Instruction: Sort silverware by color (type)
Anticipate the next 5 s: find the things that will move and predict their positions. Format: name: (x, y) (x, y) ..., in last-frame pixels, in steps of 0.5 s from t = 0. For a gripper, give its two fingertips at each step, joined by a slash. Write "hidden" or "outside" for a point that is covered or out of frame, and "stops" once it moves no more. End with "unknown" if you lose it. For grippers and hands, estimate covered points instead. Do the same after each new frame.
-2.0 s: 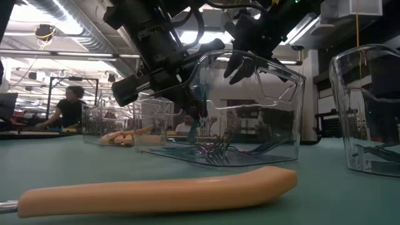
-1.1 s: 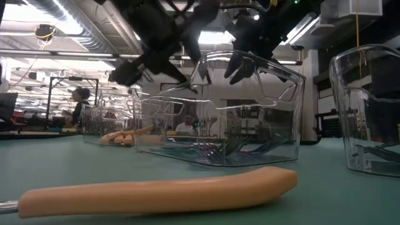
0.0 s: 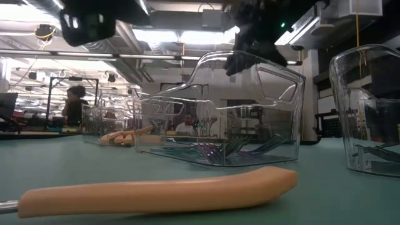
orange-handled utensil: (147, 194) (147, 194) (147, 194) (147, 194) (155, 197) (183, 200) (162, 155) (155, 44) hidden hidden hidden
robot's left gripper: (150, 25)/(154, 3) (120, 16)/outside (82, 163)/(54, 159) (36, 200)/outside (45, 217)/outside (52, 215)/(40, 221) (90, 154)/(87, 155) (114, 52)/(111, 52) (131, 9)/(129, 8) (145, 35)/(144, 35) (140, 55)/(140, 55)
robot's right gripper: (227, 75)/(225, 71) (229, 61)/(226, 57) (232, 54)/(229, 52) (232, 55)/(230, 52) (232, 55)/(230, 53) (232, 55)/(230, 53) (232, 55)/(230, 53) (232, 56)/(229, 52) (233, 57)/(231, 52) (231, 57)/(229, 52) (227, 70)/(226, 67)

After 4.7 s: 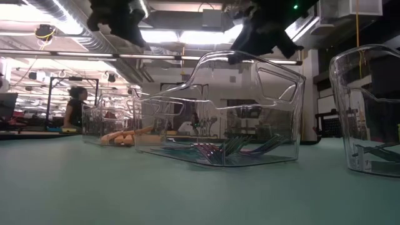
orange-handled utensil: hidden hidden (138, 72) (136, 76) (129, 94) (131, 125) (132, 132) (132, 133) stops
robot's left gripper: (144, 45)/(144, 45) (139, 69)/(138, 69) (134, 101)/(134, 101) (132, 97)/(131, 96) (124, 104)/(123, 104) (121, 121)/(119, 121) (121, 128)/(119, 128) (121, 128)/(120, 128) (124, 128)/(120, 128) (122, 122)/(119, 121) (127, 114)/(124, 112)
robot's right gripper: (229, 61)/(228, 57) (225, 75)/(224, 72) (225, 79)/(225, 76) (225, 79)/(225, 76) (225, 79)/(225, 76) (225, 79)/(225, 76) (225, 79)/(225, 76) (225, 79)/(225, 76) (225, 79)/(225, 76) (212, 66)/(213, 65) (204, 64)/(207, 67)

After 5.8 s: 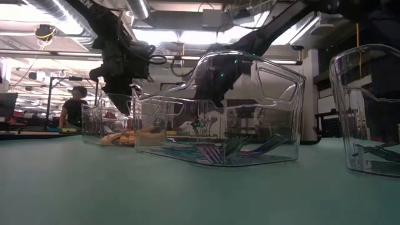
clear plastic bin: (223, 116) (223, 116) (222, 115) (220, 115) (213, 113) (211, 112) (211, 112) (211, 112) (211, 112) (211, 112) (207, 111)
robot's right gripper: (187, 110)/(189, 113) (184, 123)/(187, 126) (181, 125)/(183, 128) (176, 126)/(179, 128) (172, 125)/(175, 127) (175, 127)/(179, 129) (186, 134)/(190, 135) (188, 134)/(190, 135) (191, 137)/(192, 137) (196, 139)/(196, 139) (202, 147)/(202, 146)

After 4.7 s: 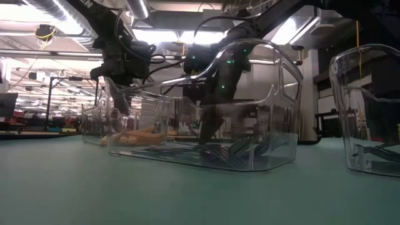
dark metal utensil: hidden hidden hidden hidden hidden (221, 141) (227, 138) (233, 135) (241, 102) (263, 61) hidden
robot's left gripper: (128, 114)/(124, 112) (128, 114)/(124, 112) (128, 114)/(124, 112) (128, 114)/(124, 112) (128, 114)/(124, 112) (128, 114)/(124, 112) (128, 114)/(124, 112) (131, 76)/(128, 73) (140, 21)/(135, 15) (141, 52)/(138, 48) (124, 57)/(121, 53)
robot's right gripper: (201, 147)/(201, 147) (205, 146)/(206, 145) (221, 144)/(222, 143) (213, 132)/(216, 131) (209, 142)/(214, 143) (212, 146)/(218, 146) (213, 146)/(217, 146) (216, 141)/(216, 141) (225, 101)/(225, 101) (245, 63)/(245, 63) (280, 33)/(280, 34)

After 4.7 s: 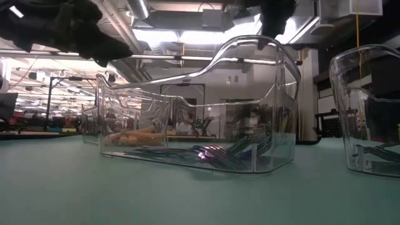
dark metal utensil: (275, 47) hidden hidden hidden hidden hidden (383, 151) stops
robot's left gripper: (133, 53)/(130, 49) (121, 54)/(118, 50) (113, 55)/(110, 50) (114, 58)/(111, 54) stops
robot's right gripper: (258, 51)/(258, 51) (293, 22)/(293, 22) (349, 23)/(349, 23) outside outside outside outside outside outside outside (349, 12)/(347, 13)

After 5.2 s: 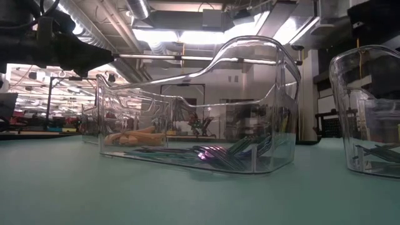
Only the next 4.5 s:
robot's right gripper: (351, 12)/(349, 13) (346, 2)/(344, 3) (346, 5)/(344, 6) (347, 11)/(345, 12) (346, 21)/(344, 21) (328, 37)/(327, 38) (326, 51)/(324, 51) stops

